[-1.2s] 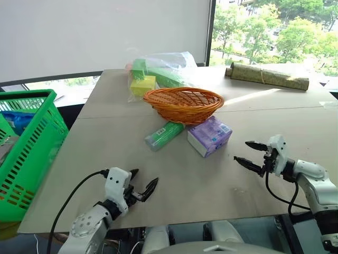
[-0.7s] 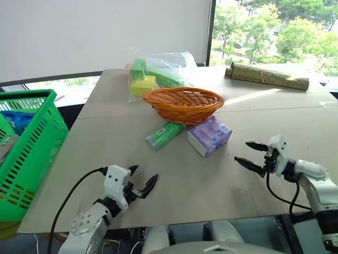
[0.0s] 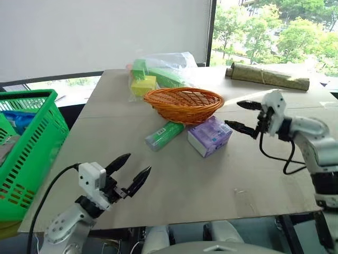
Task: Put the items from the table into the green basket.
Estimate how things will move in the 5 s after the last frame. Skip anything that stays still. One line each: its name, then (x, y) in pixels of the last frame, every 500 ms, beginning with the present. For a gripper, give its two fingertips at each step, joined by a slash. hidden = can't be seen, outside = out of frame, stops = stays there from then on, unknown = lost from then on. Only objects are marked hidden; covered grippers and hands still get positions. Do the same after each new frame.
orange wicker basket: (184, 105) (191, 101) (224, 94) (258, 92) (244, 92) (236, 90) (248, 92) (273, 99) (261, 97) (255, 96) (244, 94)
green cylindrical can: (165, 134) (170, 133) (171, 132) (166, 132) (160, 132) (101, 100) (9, 72) (3, 158) hidden hidden hidden
purple tissue pack: (210, 136) (213, 138) (215, 139) (211, 139) (204, 138) (200, 139) (208, 140) (224, 141) (216, 140) (212, 139) (207, 139)
left gripper: (131, 153)/(151, 166) (136, 139)/(157, 155) (142, 133)/(162, 147) (147, 128)/(165, 138) (149, 130)/(162, 139) (93, 103)/(109, 111) (0, 56)/(25, 58) outside (128, 126)/(144, 146) (164, 127)/(178, 146) (199, 130)/(212, 150)
right gripper: (236, 103)/(224, 121) (202, 98)/(196, 116) (222, 103)/(218, 112) (243, 106)/(238, 117) (230, 118)/(220, 137) (217, 109)/(207, 129) (196, 87)/(190, 112) (182, 89)/(182, 117) (207, 120)/(207, 145) (227, 131)/(223, 155) (244, 132)/(236, 154)

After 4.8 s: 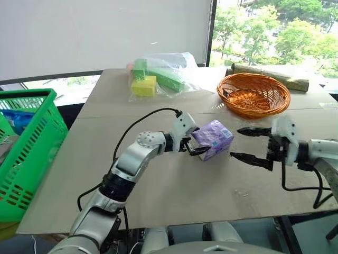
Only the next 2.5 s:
orange wicker basket: (253, 95) (231, 93) (229, 94) (225, 92) (237, 91) (268, 98)
purple tissue pack: (212, 139) (199, 138) (198, 138) (182, 130) (74, 63) (1, 106)
left gripper: (200, 128)/(211, 147) (199, 133)/(213, 155) (194, 132)/(204, 142) (181, 125)/(188, 131) (70, 59)/(81, 65) (0, 102)/(2, 105)
right gripper: (237, 131)/(230, 154) (256, 133)/(246, 155) (255, 137)/(246, 159) (255, 133)/(246, 153) (206, 96)/(204, 124) (193, 93)/(191, 117)

